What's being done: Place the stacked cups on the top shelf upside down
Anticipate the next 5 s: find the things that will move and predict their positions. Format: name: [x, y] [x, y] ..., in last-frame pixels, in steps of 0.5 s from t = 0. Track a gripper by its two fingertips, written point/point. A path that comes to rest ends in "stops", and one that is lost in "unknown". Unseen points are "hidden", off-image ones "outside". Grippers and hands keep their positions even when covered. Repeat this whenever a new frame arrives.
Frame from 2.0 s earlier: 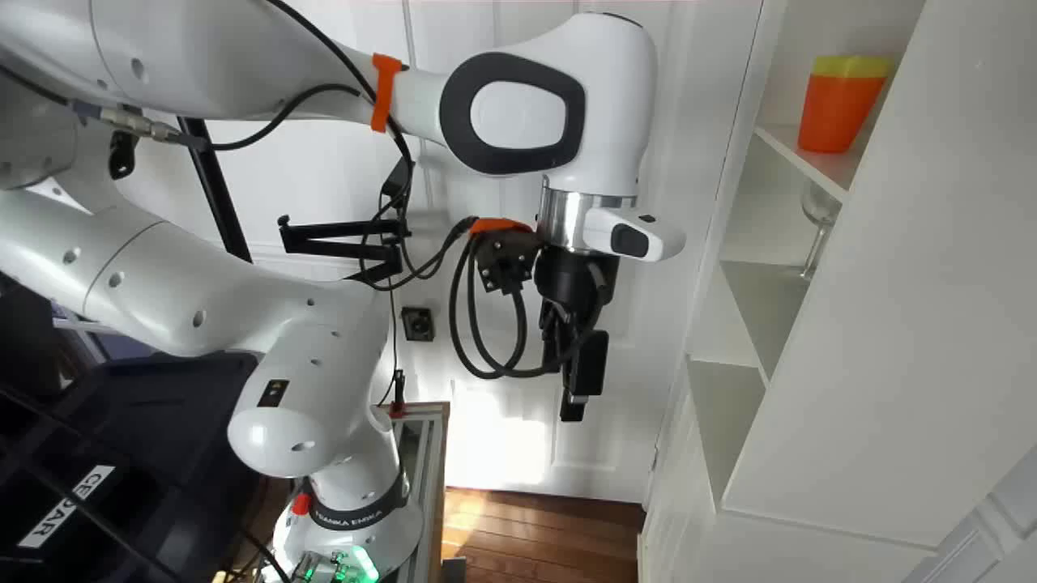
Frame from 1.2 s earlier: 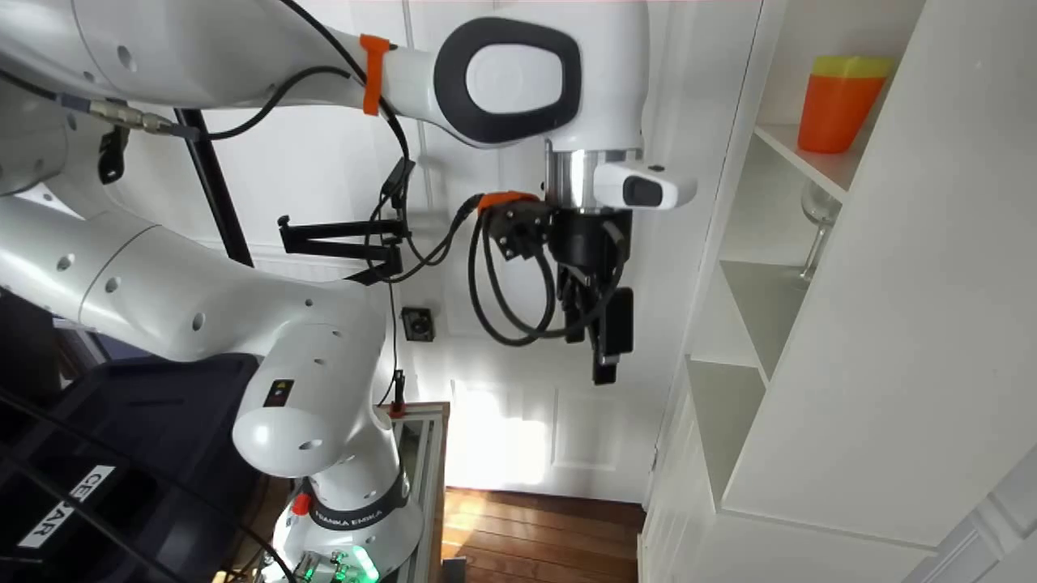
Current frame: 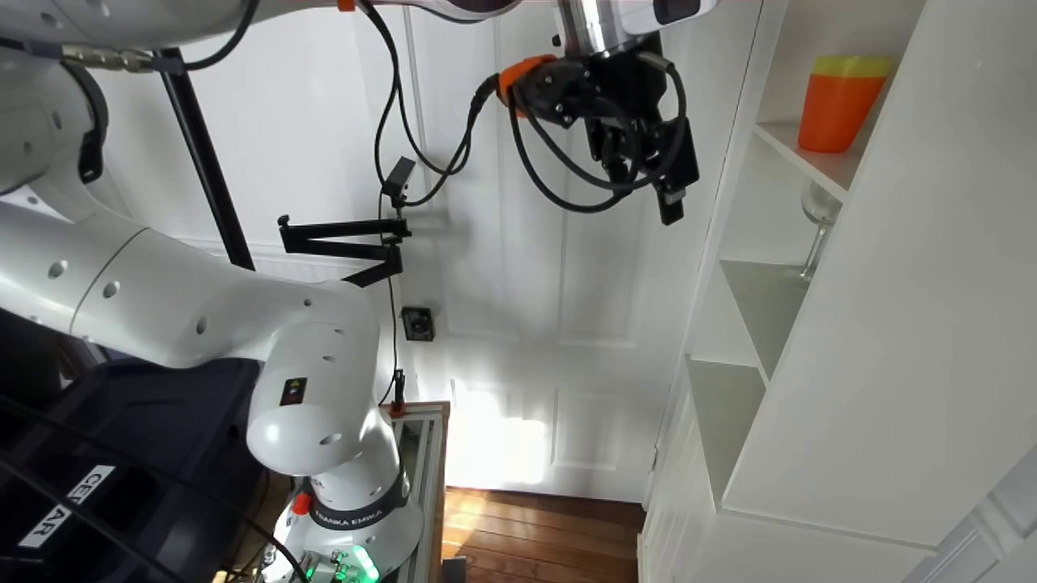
black two-finger gripper: [672, 222]/[655, 206] [729, 158]/[706, 149] [751, 129]/[726, 123] [772, 103]/[744, 99] [788, 90]/[759, 87] [802, 89]/[771, 87] [816, 88]/[784, 86] [841, 84]/[807, 83] [854, 94]/[818, 92] [869, 102]/[830, 98] [880, 107]/[841, 104]

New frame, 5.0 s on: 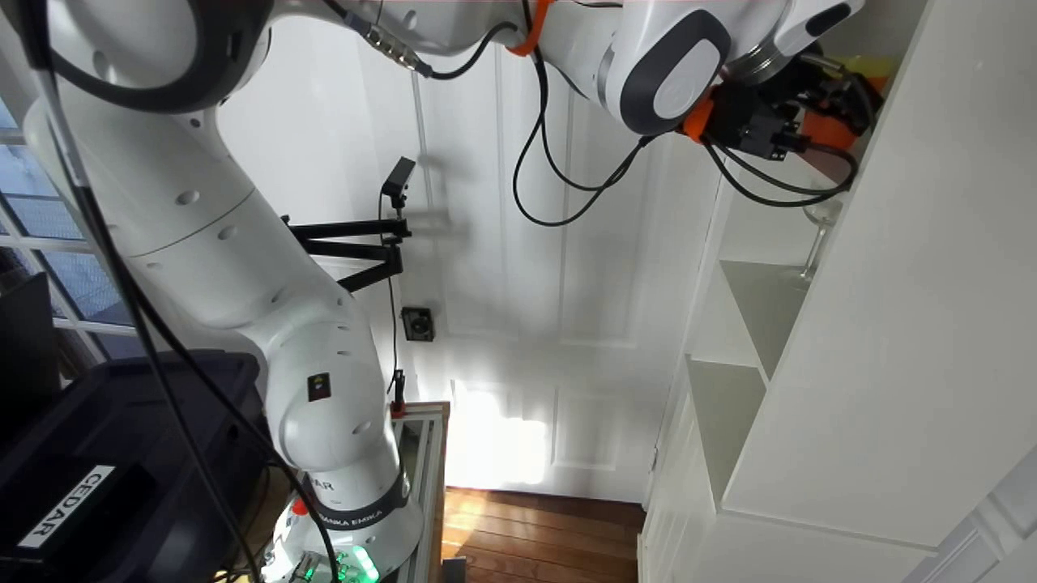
black two-finger gripper: [880, 107]/[841, 104] [876, 107]/[843, 104] [870, 105]/[844, 104] [871, 98]/[835, 103] [873, 90]/[827, 102] [871, 84]/[816, 106] [871, 87]/[808, 122] [874, 102]/[807, 143] [882, 105]/[817, 153] stops

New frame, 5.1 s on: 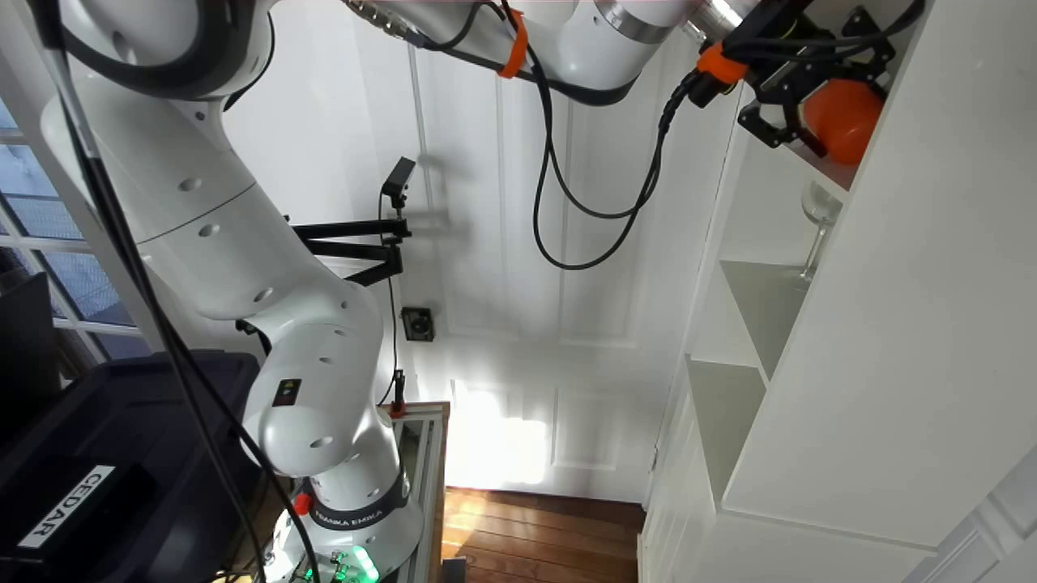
stacked orange and yellow cups: [841, 117] [869, 136] [885, 140] [897, 141] [907, 142] hidden hidden hidden hidden hidden [899, 147]
black two-finger gripper: [890, 104]/[825, 155] [902, 98]/[817, 157] [903, 100]/[814, 157] [902, 103]/[812, 157] [900, 108]/[810, 157] [891, 126]/[806, 154] [893, 118]/[819, 152] [893, 117]/[822, 152] [896, 114]/[829, 150] [904, 111]/[839, 148] [912, 108]/[850, 146]

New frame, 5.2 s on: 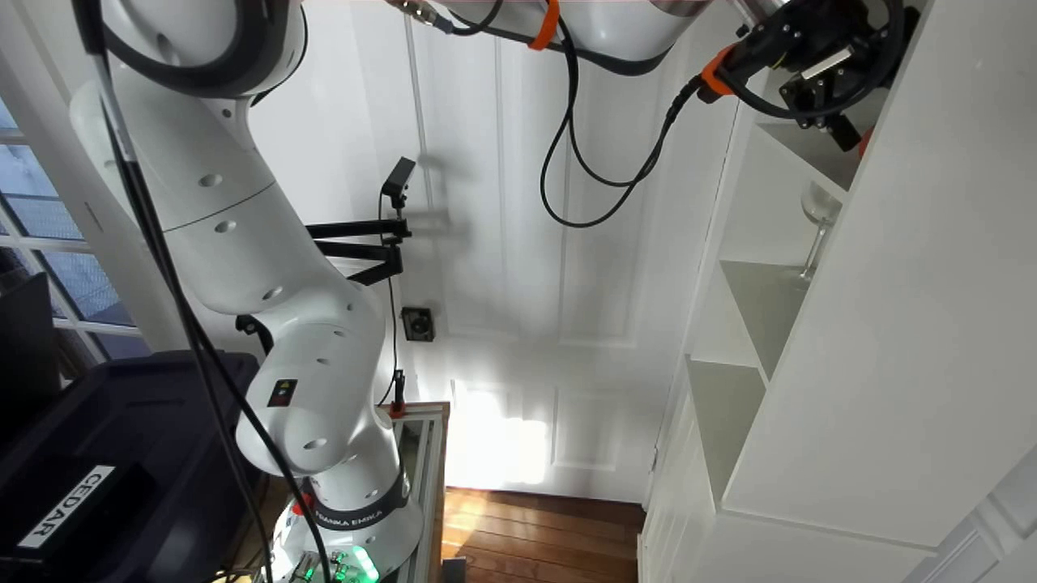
black two-finger gripper: [915, 107]/[854, 146] [928, 107]/[867, 146] [938, 105]/[876, 145] [946, 100]/[878, 145] [949, 100]/[877, 156] [945, 100]/[875, 161] [940, 100]/[873, 164] [948, 89]/[886, 157] [945, 89]/[884, 159] [941, 88]/[881, 159] [932, 86]/[873, 156]

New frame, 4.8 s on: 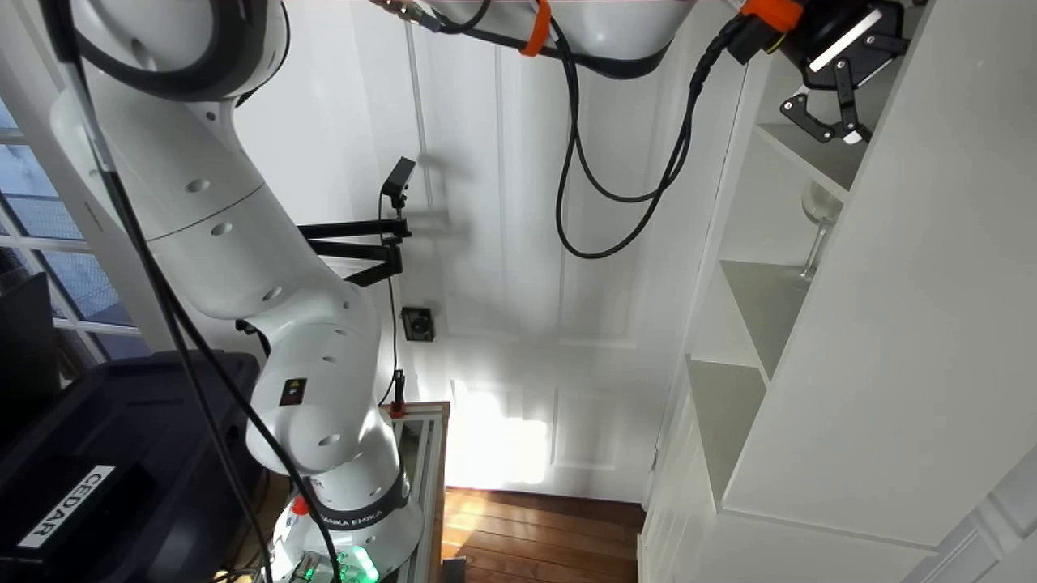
stacked orange and yellow cups: hidden [891, 134] [874, 129] [873, 130] [870, 127] [860, 119] [855, 118] [849, 120] [848, 115] [855, 90] [862, 65]
black two-finger gripper: [937, 87]/[877, 157] [926, 84]/[867, 156] [913, 81]/[852, 156] [913, 82]/[853, 156] [913, 84]/[855, 153] [907, 83]/[847, 146] [901, 82]/[841, 145] [894, 83]/[832, 148] [889, 77]/[830, 142] [889, 52]/[844, 114] [888, 26]/[857, 86]

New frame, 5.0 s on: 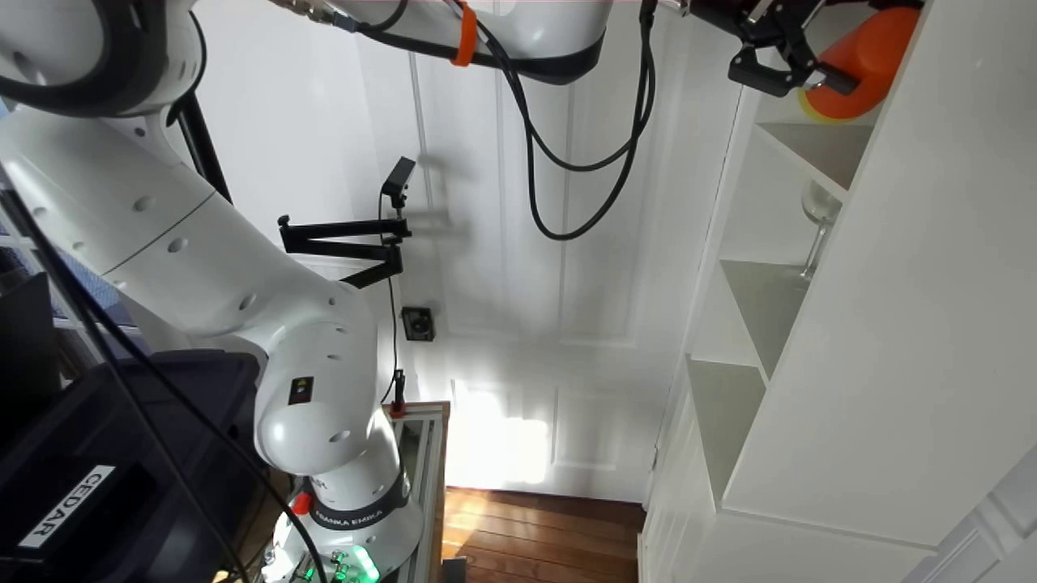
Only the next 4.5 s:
stacked orange and yellow cups: [862, 65] [857, 75] [859, 75] [861, 78] [863, 81] [862, 85] [858, 96] [857, 101] [855, 108] [849, 123]
black two-finger gripper: [888, 26]/[857, 86] [885, 34]/[855, 95] [883, 34]/[867, 84] [885, 35]/[875, 80] [886, 36]/[884, 77] [886, 36]/[887, 72] [884, 48]/[893, 79] [881, 54]/[896, 79] [877, 60]/[894, 82] [872, 68]/[880, 92]

